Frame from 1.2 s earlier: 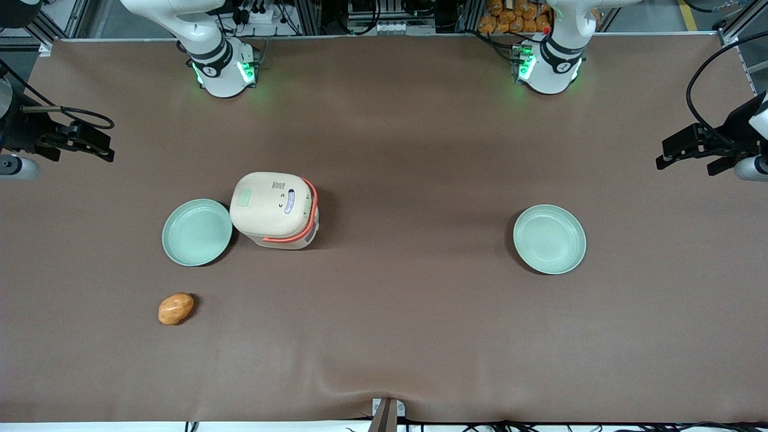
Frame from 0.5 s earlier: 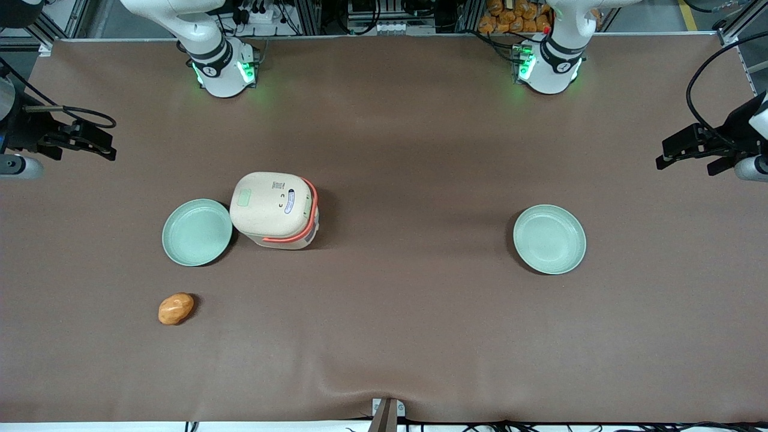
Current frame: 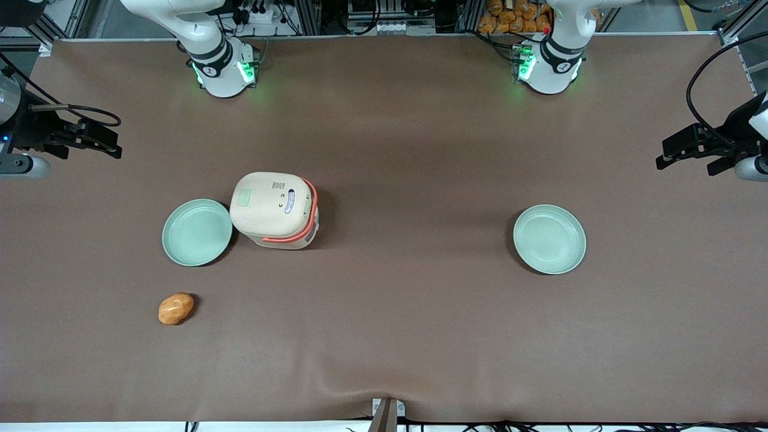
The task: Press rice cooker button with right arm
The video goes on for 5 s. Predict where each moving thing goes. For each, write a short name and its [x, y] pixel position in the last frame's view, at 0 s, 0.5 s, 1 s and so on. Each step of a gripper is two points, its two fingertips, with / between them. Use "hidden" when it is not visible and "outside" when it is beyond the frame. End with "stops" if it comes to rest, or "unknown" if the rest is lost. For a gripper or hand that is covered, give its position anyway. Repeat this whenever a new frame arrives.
gripper: [71, 155]/[119, 154] [109, 159]/[156, 154] [181, 175]/[207, 172] [226, 183]/[227, 183] [236, 192]/[237, 192] [240, 195]/[240, 195] [243, 198]/[243, 198] [232, 195]/[234, 195] [197, 188]/[228, 184] [129, 173]/[175, 168] [41, 170]/[90, 170]

